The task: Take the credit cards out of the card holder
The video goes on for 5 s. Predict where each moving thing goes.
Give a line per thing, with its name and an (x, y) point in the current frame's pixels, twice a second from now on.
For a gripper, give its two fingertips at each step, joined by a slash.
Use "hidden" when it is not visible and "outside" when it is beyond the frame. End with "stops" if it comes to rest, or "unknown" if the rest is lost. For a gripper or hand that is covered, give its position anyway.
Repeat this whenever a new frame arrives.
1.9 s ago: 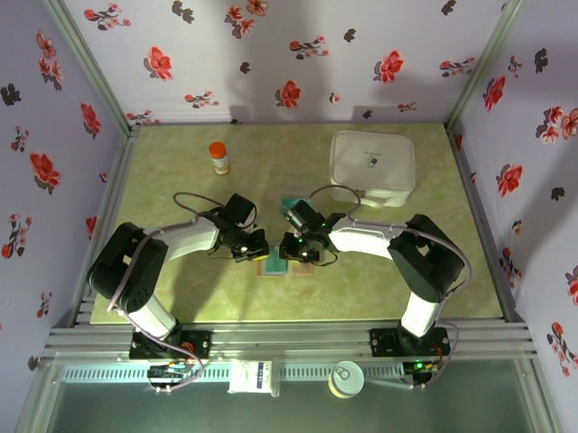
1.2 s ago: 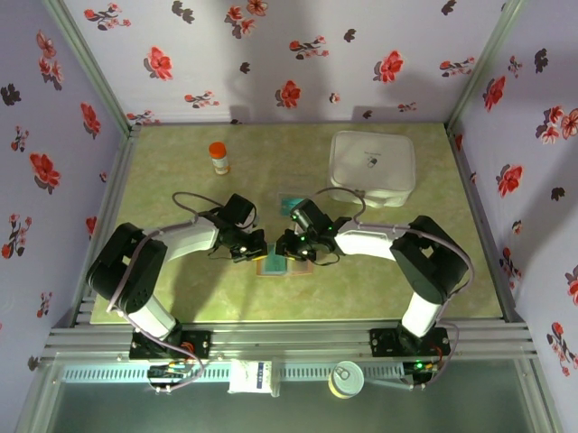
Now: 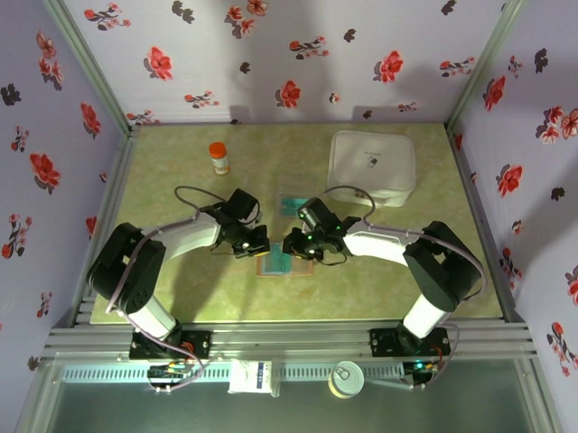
teal credit card: (281, 258) (281, 258) (281, 257) (288, 256) (295, 248) (299, 218) (299, 202) (298, 204) stops
robot's left gripper: (268, 249)/(268, 249) (271, 253)/(271, 253) (271, 253)/(271, 253) (270, 253)/(270, 253) (270, 251)/(270, 251) (260, 241)/(261, 241) (253, 251)/(254, 251) (251, 251)/(252, 251) (251, 251)/(252, 251) (255, 252)/(255, 252) (259, 251)/(259, 251)
robot's right gripper: (284, 250)/(290, 252) (286, 254)/(292, 256) (285, 255)/(289, 257) (285, 253)/(287, 253) (298, 247)/(298, 247) (299, 212)/(300, 211) (299, 197)/(299, 196) (292, 196)/(292, 195) (297, 200)/(297, 197) (296, 186)/(300, 182) (287, 208)/(292, 208)

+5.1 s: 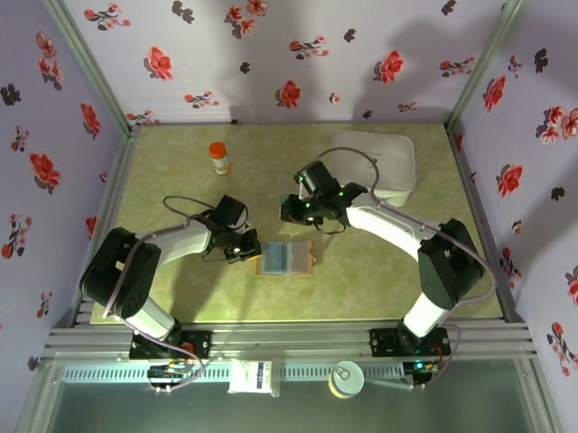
robot's left gripper: (259, 252)/(259, 252) (259, 254)/(259, 254) (259, 254)/(259, 254) (258, 255)/(258, 255) (258, 254)/(258, 254) (262, 249)/(262, 249) (269, 252)/(269, 252) (278, 244)/(278, 244) (295, 249)/(295, 249) (297, 248)/(297, 248) (276, 242)/(276, 242)
robot's right gripper: (282, 216)/(287, 217) (271, 247)/(280, 250) (271, 255)/(278, 257) (276, 257)/(283, 259) (279, 258)/(286, 259) (282, 259)/(287, 260) (283, 259)/(289, 260) (296, 244)/(303, 245) (310, 237)/(317, 239) (310, 237)/(317, 239) (298, 244)/(305, 245)

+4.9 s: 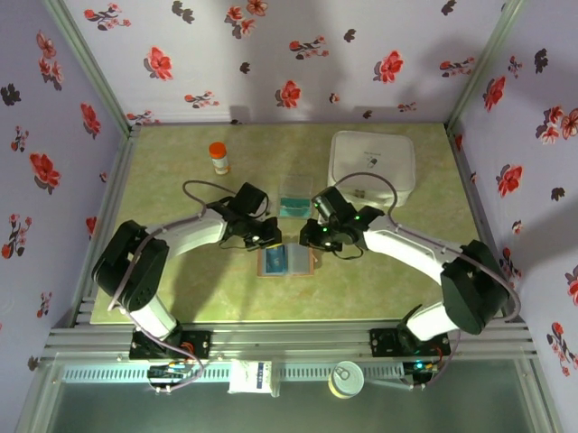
robot's left gripper: (280, 240)/(280, 240) (265, 247)/(266, 247) (265, 252)/(265, 252) (265, 253)/(265, 253) (265, 253)/(265, 253) (265, 250)/(265, 250) (271, 253)/(271, 253) stops
robot's right gripper: (302, 241)/(309, 243) (282, 251)/(288, 252) (278, 254)/(283, 255) (278, 256)/(284, 257) (283, 255)/(288, 257) stops

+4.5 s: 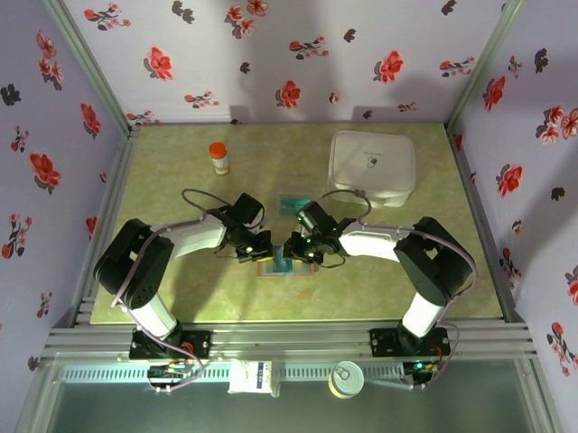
blue credit card: (282, 259) (282, 259) (282, 259) (282, 259) (282, 259) (282, 259) (283, 257) (288, 255) (295, 252) (298, 227) (299, 199)
robot's left gripper: (271, 255)/(271, 255) (271, 255)/(271, 255) (271, 255)/(271, 255) (271, 255)/(271, 255) (271, 255)/(271, 255) (271, 255)/(271, 255) (271, 255)/(271, 255) (271, 255)/(271, 255) (271, 253)/(271, 253) (270, 246)/(270, 246) (260, 249)/(261, 248)
robot's right gripper: (285, 255)/(291, 257) (286, 254)/(292, 256) (284, 254)/(290, 257) (282, 254)/(285, 256) (285, 253)/(290, 255) (286, 256)/(292, 258) (284, 254)/(288, 256) (290, 253)/(292, 254) (298, 247)/(299, 248) (298, 225)/(298, 224) (300, 195)/(301, 194)

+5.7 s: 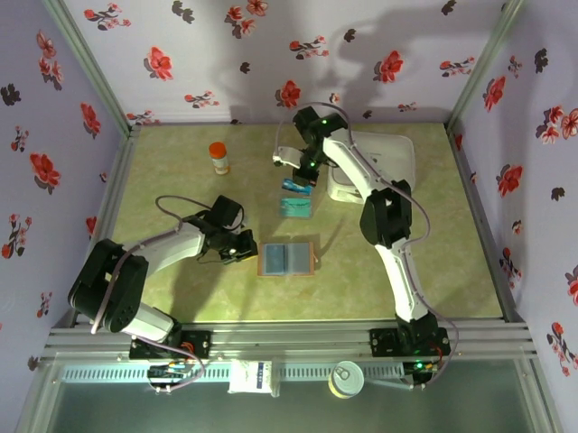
robot's right gripper: (296, 184)/(296, 184) (296, 190)/(297, 188) (297, 183)/(297, 183) (297, 187)/(298, 187) (301, 186)/(301, 185) (300, 183)/(301, 182) (292, 213)/(294, 213) (281, 244)/(287, 245) (271, 255)/(277, 256) (275, 259)/(280, 260) (281, 260)/(287, 261)

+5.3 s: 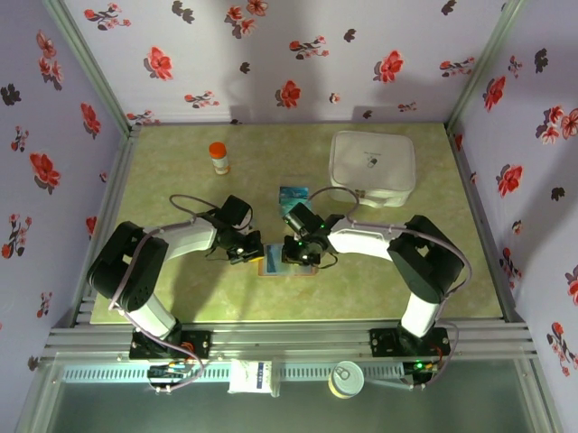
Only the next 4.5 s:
robot's left gripper: (262, 255)/(262, 255) (261, 249)/(262, 248) (270, 251)/(274, 250) (274, 254)/(278, 252) (276, 252)/(280, 251) (286, 248)/(294, 245) (294, 251)/(308, 246) (288, 247)/(300, 243) (268, 249)/(274, 246) (266, 252)/(266, 252)
robot's right gripper: (285, 260)/(290, 261) (286, 260)/(291, 261) (286, 259)/(290, 260) (286, 259)/(290, 260) (288, 253)/(294, 254) (306, 237)/(311, 239) (312, 238)/(319, 240) (308, 239)/(314, 242) (287, 246)/(294, 248) (279, 253)/(285, 254)

